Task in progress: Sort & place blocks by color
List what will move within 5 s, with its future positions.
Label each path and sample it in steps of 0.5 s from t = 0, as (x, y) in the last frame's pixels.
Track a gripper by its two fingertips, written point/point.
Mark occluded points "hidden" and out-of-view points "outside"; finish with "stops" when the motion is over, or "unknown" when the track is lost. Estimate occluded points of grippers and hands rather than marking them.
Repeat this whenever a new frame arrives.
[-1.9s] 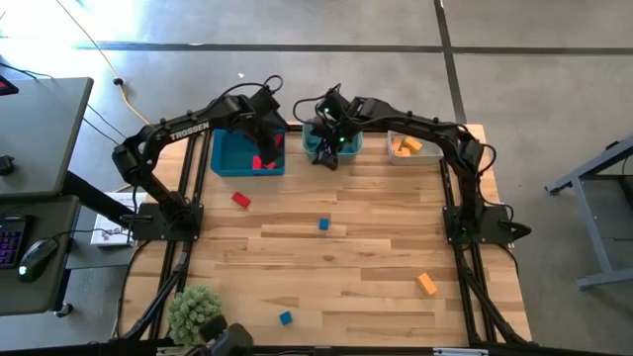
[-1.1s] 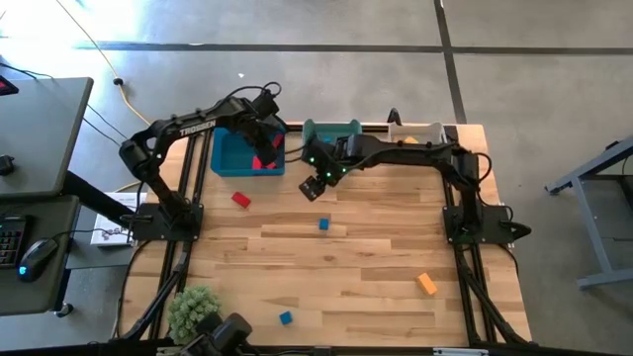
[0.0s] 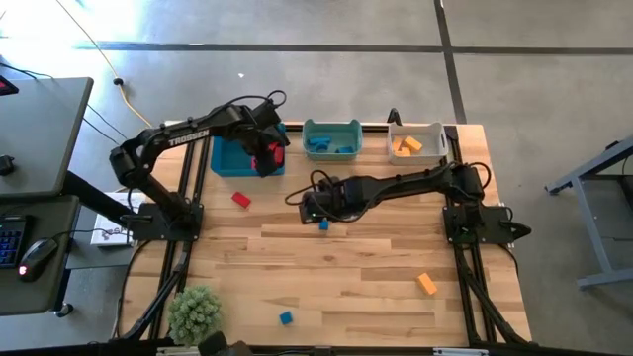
robot's left gripper: (265, 154)/(269, 162) (262, 164)/(265, 172) (263, 166)/(265, 175) (263, 166)/(265, 175) (263, 166)/(265, 175) (263, 166)/(265, 175) (262, 166)/(266, 174) (260, 164)/(266, 171) (257, 160)/(265, 166) (250, 165)/(262, 170) (245, 178)/(257, 184)
robot's right gripper: (316, 212)/(330, 210) (319, 216)/(332, 215) (321, 222)/(334, 222) (316, 220)/(328, 220) (314, 222)/(326, 222) (319, 219)/(324, 218) (318, 175)/(323, 173) (329, 139)/(332, 135) (337, 136)/(341, 132) stops

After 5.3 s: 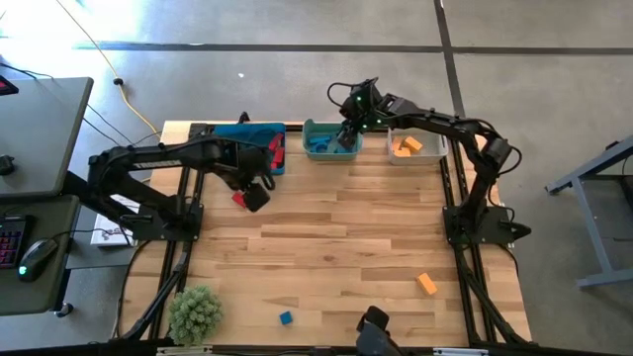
robot's left gripper: (248, 183)/(256, 194) (247, 185)/(246, 199) (240, 194)/(236, 207) (240, 196)/(236, 208) (245, 195)/(240, 206) (246, 192)/(240, 203) (240, 195)/(234, 206) (238, 199)/(235, 205) (250, 197)/(249, 202) (264, 164)/(265, 169) (258, 139)/(260, 145)
robot's right gripper: (336, 134)/(342, 125) (336, 133)/(343, 125) (336, 133)/(343, 125) (336, 133)/(343, 125) (336, 133)/(343, 125) (336, 133)/(343, 125) (336, 133)/(343, 125) (336, 132)/(343, 125) (333, 142)/(340, 137) (325, 169)/(332, 165) (319, 193)/(327, 187)

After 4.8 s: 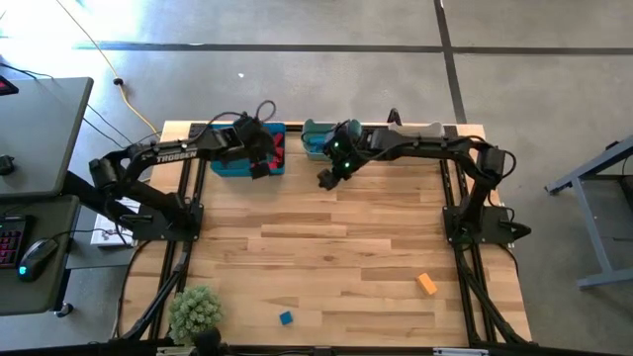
red block: hidden (269, 146) (268, 146) (268, 146) (268, 146) (268, 146) (259, 149) (243, 153) (243, 153) hidden (243, 153)
robot's left gripper: (262, 144)/(264, 150) (252, 138)/(255, 143) (252, 142)/(255, 147) (251, 141)/(256, 148) (249, 144)/(254, 151) (249, 146)/(254, 152) (247, 148)/(253, 157) (252, 140)/(259, 150) (273, 147)/(280, 157) (286, 172)/(292, 183) (290, 193)/(296, 204)
robot's right gripper: (320, 185)/(328, 179) (316, 204)/(326, 199) (315, 222)/(326, 218) (325, 249)/(337, 244) (337, 267)/(350, 262) (346, 273)/(359, 268) (364, 279)/(377, 273) (393, 289)/(406, 283) (411, 289)/(425, 282) (427, 288)/(440, 279) (439, 276)/(452, 268)

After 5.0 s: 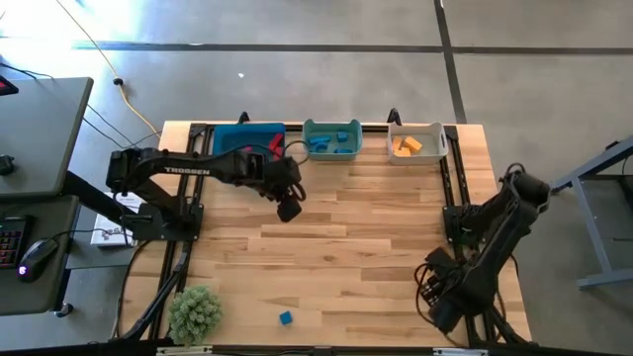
robot's left gripper: (290, 193)/(296, 204) (290, 206)/(296, 217) (290, 207)/(296, 218) (292, 207)/(298, 218) (292, 206)/(298, 217) (293, 206)/(299, 217) (293, 206)/(298, 217) (294, 197)/(301, 208) (310, 182)/(315, 193) (311, 175)/(315, 188) (311, 173)/(314, 186)
robot's right gripper: (439, 276)/(452, 268) (433, 282)/(447, 275) (424, 287)/(438, 281) (420, 286)/(434, 281) (422, 283)/(427, 281) (398, 274)/(404, 271) (381, 237)/(386, 234) (379, 182)/(384, 178) (401, 146)/(407, 144) (411, 140)/(417, 139) (412, 145)/(419, 145)

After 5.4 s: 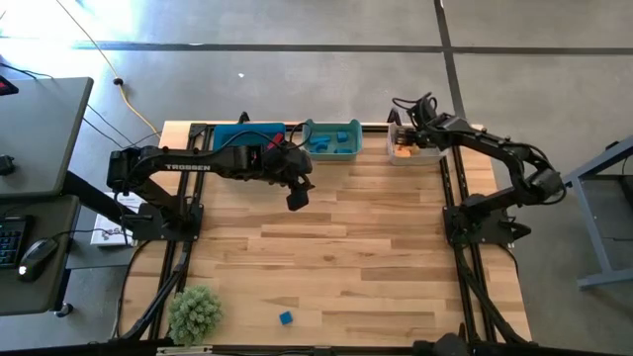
robot's left gripper: (311, 173)/(314, 186) (299, 187)/(303, 199) (294, 221)/(299, 233) (282, 260)/(287, 272) (274, 289)/(278, 304) (280, 299)/(284, 314) (284, 308)/(289, 322) stops
robot's right gripper: (409, 140)/(419, 141) (395, 132)/(410, 132) (385, 123)/(399, 120) (380, 130)/(394, 126) (376, 138)/(389, 133) stops

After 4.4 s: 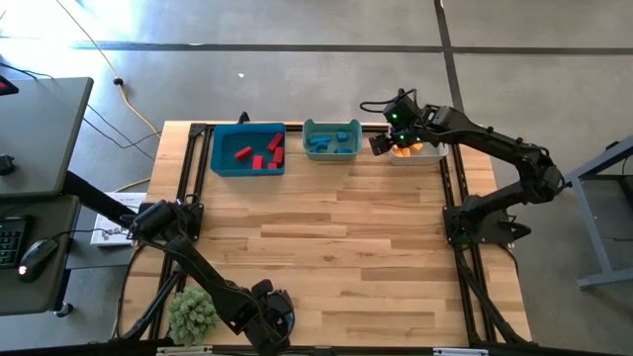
blue cube: (286, 317) hidden hidden hidden hidden hidden hidden hidden hidden hidden (313, 132)
robot's left gripper: (284, 311)/(288, 326) (286, 308)/(289, 322) (287, 310)/(289, 317) (299, 270)/(300, 277) (323, 195)/(325, 202) (324, 137)/(327, 143) (321, 128)/(324, 134) (318, 128)/(322, 135) (319, 123)/(324, 131) (305, 139)/(308, 150) (267, 150)/(272, 159)
robot's right gripper: (377, 142)/(391, 137) (377, 141)/(391, 136) (377, 141)/(392, 135) (377, 141)/(392, 135) (377, 140)/(392, 135) (379, 136)/(394, 133) (377, 136)/(393, 134) (370, 146)/(385, 143) (367, 151)/(382, 146) (368, 141)/(383, 138) (361, 128)/(376, 125)

